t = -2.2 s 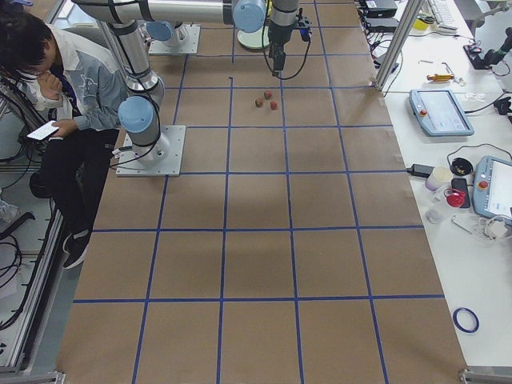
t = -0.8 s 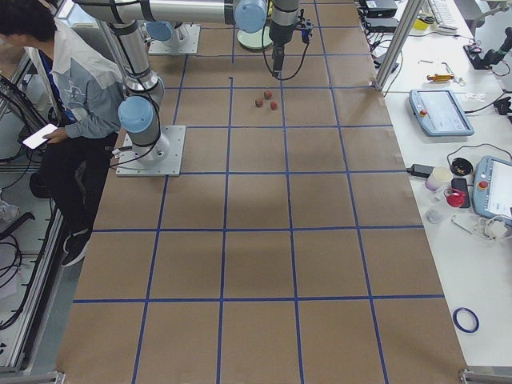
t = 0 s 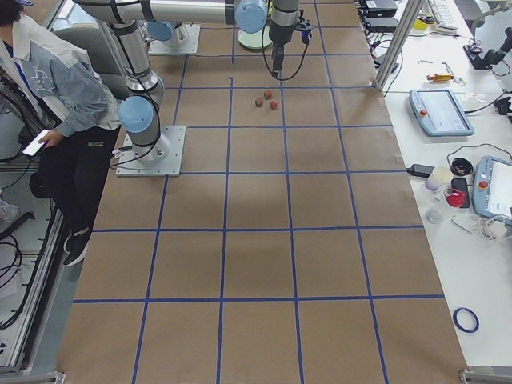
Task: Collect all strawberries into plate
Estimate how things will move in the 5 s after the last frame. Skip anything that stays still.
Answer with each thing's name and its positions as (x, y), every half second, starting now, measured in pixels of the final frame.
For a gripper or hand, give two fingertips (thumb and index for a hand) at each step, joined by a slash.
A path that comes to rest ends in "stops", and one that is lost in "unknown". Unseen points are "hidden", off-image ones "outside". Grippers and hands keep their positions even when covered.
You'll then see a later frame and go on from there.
smartphone with bright screen: (37, 142) (33, 143) (30, 143) (29, 143) (35, 147) (43, 155) (52, 167) (60, 181) (61, 186) (55, 183) (50, 179)
hand in image on the right: (38, 142)/(41, 148) (35, 142)/(38, 148) (31, 142)/(36, 149) (31, 141)/(36, 148) (38, 145)/(42, 152) (46, 156)/(49, 161) (55, 168)/(58, 173) (64, 181)/(67, 185) (65, 185)/(68, 189) (59, 181)/(63, 187) (54, 176)/(58, 183)
robot's right gripper: (274, 60)/(274, 76) (275, 62)/(275, 78) (273, 66)/(273, 82) (272, 75)/(272, 91) (276, 86)/(273, 100) (280, 94)/(273, 107) (287, 92)/(277, 104) (285, 94)/(275, 105) (283, 97)/(273, 108) (281, 99)/(271, 110) (277, 103)/(272, 109)

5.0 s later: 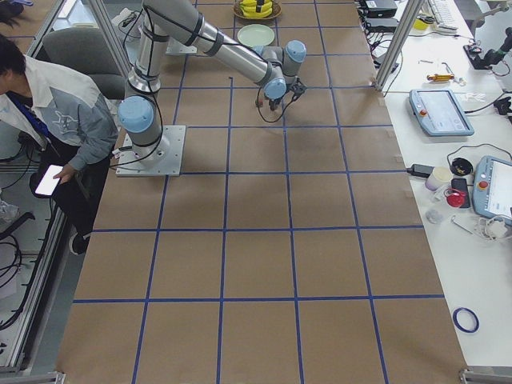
red strawberry: (274, 105) (276, 100) (273, 93) (268, 86) (264, 78) (263, 78) (262, 79) hidden hidden hidden hidden
smartphone with bright screen: (50, 180) (50, 143) (47, 137) (44, 135) (41, 133) stops
hand in image on the left: outside (42, 151)/(34, 156) (50, 147)/(43, 152) (59, 142)/(53, 147) (69, 138)/(63, 142) (61, 106)/(54, 108) (51, 76)/(44, 76) stops
hand in image on the right: (54, 177)/(58, 184) (58, 137)/(55, 149) (55, 132)/(53, 143) (52, 131)/(51, 141) (49, 130)/(49, 139) stops
robot's left gripper: (256, 2)/(258, 13) (257, 0)/(259, 11) outside/(261, 3) stops
robot's right gripper: (277, 103)/(272, 109) (279, 100)/(276, 104) (281, 78)/(278, 83) (269, 70)/(267, 74) (265, 74)/(263, 78) (264, 75)/(262, 81) (267, 62)/(263, 75) (264, 74)/(267, 87) (254, 87)/(261, 100) (254, 92)/(262, 106) (254, 96)/(261, 108)

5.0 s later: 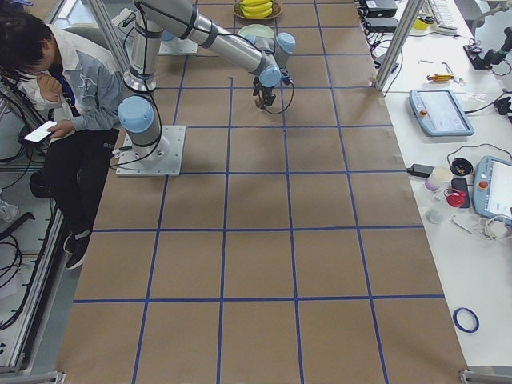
red strawberry: (258, 102) (259, 98) (260, 94) (262, 89) (262, 79) (262, 69) (262, 64) (262, 64) (262, 64) (262, 64) hidden
robot's right gripper: (254, 96)/(261, 108) (255, 99)/(259, 107) (257, 100)/(260, 105) (259, 88)/(262, 93) (263, 71)/(265, 76) (260, 65)/(262, 70) (260, 64)/(261, 69) (258, 64)/(260, 69) (259, 57)/(262, 68) (266, 60)/(270, 73) (268, 77)/(270, 90)

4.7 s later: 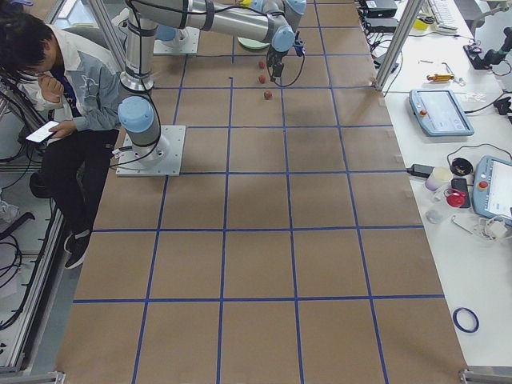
red strawberry: (267, 94) (267, 94) (267, 94) (267, 94) (267, 94) (267, 94) (267, 94) (267, 94) (267, 94) (269, 90) (273, 78)
robot's right gripper: (269, 67)/(272, 81) (267, 81)/(269, 95) (264, 86)/(267, 101) (265, 89)/(269, 103) (265, 89)/(269, 103) (265, 89)/(268, 103) (265, 89)/(268, 102) (265, 92)/(268, 102) (265, 92)/(268, 100) (268, 93)/(270, 98) (275, 78)/(276, 83)

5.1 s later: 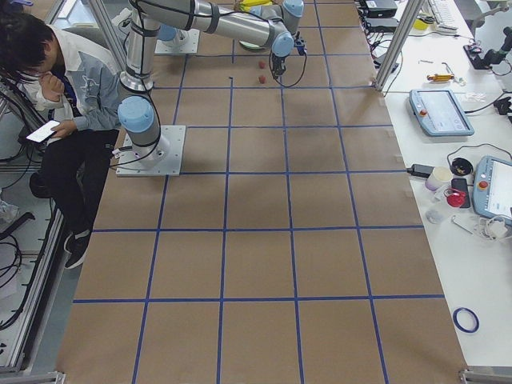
red strawberry: (274, 74) (271, 71) (268, 68) (266, 66) (265, 68) stops
hand in image on the left: (50, 74)/(43, 74) (50, 74)/(43, 74) (50, 74)/(43, 74) (50, 75)/(43, 75) (50, 75)/(43, 75) (50, 76)/(43, 76) (48, 78)/(41, 77) (47, 79)/(39, 77) (40, 102)/(34, 105) (32, 122)/(27, 130) (28, 110)/(22, 117)
robot's left gripper: outside outside outside outside outside outside outside outside outside/(261, 2) outside/(264, 11) (268, 22)/(268, 33)
robot's right gripper: (274, 74)/(275, 79) (268, 67)/(269, 71) (267, 64)/(268, 69) (265, 64)/(266, 69) (262, 66)/(264, 72) (263, 59)/(266, 72) (269, 53)/(271, 66) (277, 54)/(279, 68) (277, 59)/(279, 73) (271, 53)/(273, 67) (267, 52)/(267, 68)

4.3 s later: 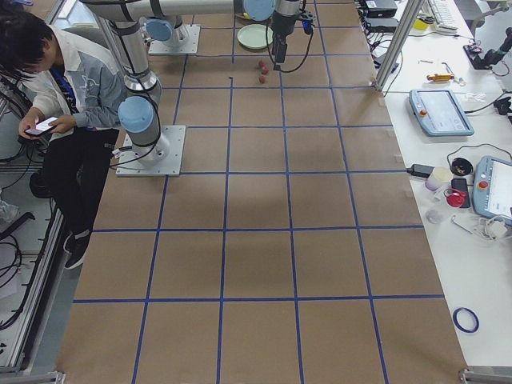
smartphone with bright screen: (42, 126) (44, 128) (45, 131) (45, 133) (45, 133) (44, 133) (44, 133) (41, 139) (37, 146) (40, 154) (52, 164)
hand in image on the left: (34, 127)/(30, 136) (30, 115)/(24, 122) (26, 103)/(18, 108) (23, 93)/(13, 97) (23, 93)/(12, 97) (26, 99)/(16, 102) (29, 105)/(20, 107) (37, 105)/(30, 108) (46, 104)/(41, 109) (51, 104)/(47, 110) (49, 105)/(45, 111)
hand in image on the right: (49, 124)/(48, 132) (49, 127)/(50, 135) (50, 130)/(51, 138) (51, 131)/(53, 140) (53, 127)/(52, 138) (53, 126)/(52, 138) (53, 126)/(52, 138) (49, 134)/(48, 144) (44, 143)/(43, 151) (45, 152)/(45, 158) (54, 161)/(56, 166)
robot's left gripper: outside/(262, 7) (266, 11)/(267, 22) (271, 32)/(267, 42) (270, 43)/(262, 50) (268, 52)/(258, 57) (267, 57)/(257, 62) (266, 61)/(257, 65) (264, 63)/(258, 65) (265, 59)/(262, 61) (271, 35)/(268, 37) (270, 17)/(267, 19)
robot's right gripper: (275, 56)/(276, 70) (269, 50)/(269, 65) (265, 56)/(265, 71) (264, 60)/(264, 75) (263, 65)/(263, 80) (263, 71)/(263, 86) stops

